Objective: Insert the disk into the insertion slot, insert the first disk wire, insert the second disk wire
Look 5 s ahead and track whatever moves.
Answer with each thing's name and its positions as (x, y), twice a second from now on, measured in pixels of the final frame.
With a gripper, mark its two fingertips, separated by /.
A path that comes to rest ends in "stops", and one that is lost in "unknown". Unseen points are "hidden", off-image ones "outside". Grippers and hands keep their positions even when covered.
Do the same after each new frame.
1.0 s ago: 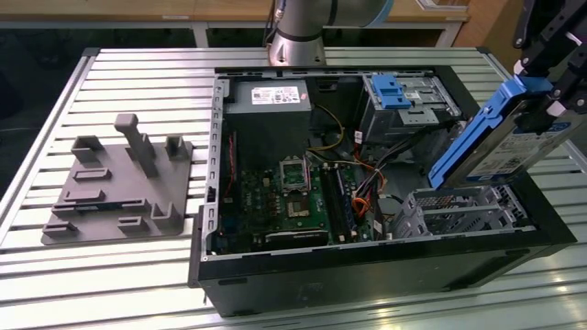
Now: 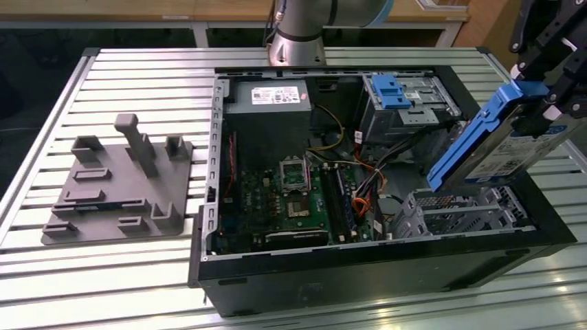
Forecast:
hard disk in blue caddy: (508, 137) (506, 138) (505, 140) (504, 141) (503, 142) (502, 144) (501, 145) (499, 144) (497, 144) stops
gripper: (507, 107)/(524, 127) (506, 109)/(522, 129) (504, 111)/(520, 131) (502, 113)/(518, 133) (501, 114)/(517, 135) (500, 116)/(515, 136) (499, 117)/(514, 138) (496, 117)/(511, 137) (495, 118)/(510, 138) stops

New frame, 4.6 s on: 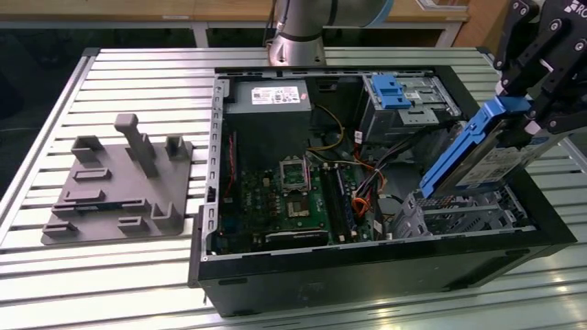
gripper: (493, 120)/(508, 139) (492, 121)/(507, 141) (491, 122)/(505, 142) (490, 123)/(504, 143) (490, 124)/(504, 144) (490, 125)/(504, 145) (491, 127)/(505, 147) (491, 129)/(505, 149) stops

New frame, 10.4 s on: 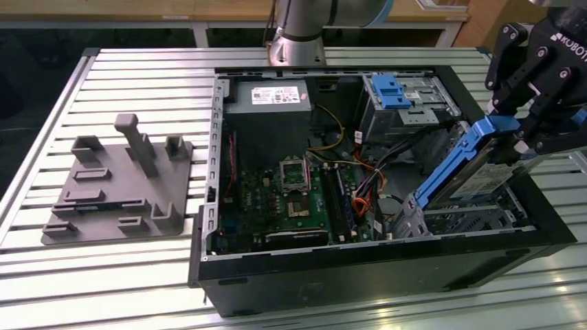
hard disk in blue caddy: (487, 159) (486, 160) (485, 161) (484, 163) (482, 165) (478, 170) (467, 185) (455, 201) (443, 217) (438, 223) (438, 223)
gripper: (485, 137)/(499, 157) (485, 137)/(499, 157) (483, 139)/(497, 159) (481, 142)/(495, 161) (479, 145)/(492, 164) (476, 148)/(489, 168) (473, 152)/(486, 172) (471, 152)/(485, 175) (469, 146)/(490, 180) stops

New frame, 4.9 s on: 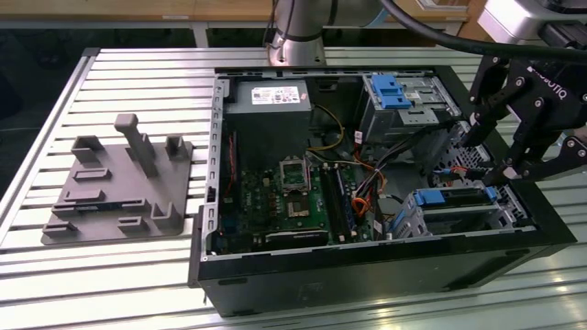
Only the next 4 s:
gripper: (469, 146)/(490, 180) (469, 146)/(490, 180) (469, 146)/(490, 180) (469, 148)/(492, 182) (471, 151)/(493, 184) (472, 151)/(493, 184) (471, 146)/(492, 178) (471, 137)/(490, 166) (473, 130)/(493, 159)

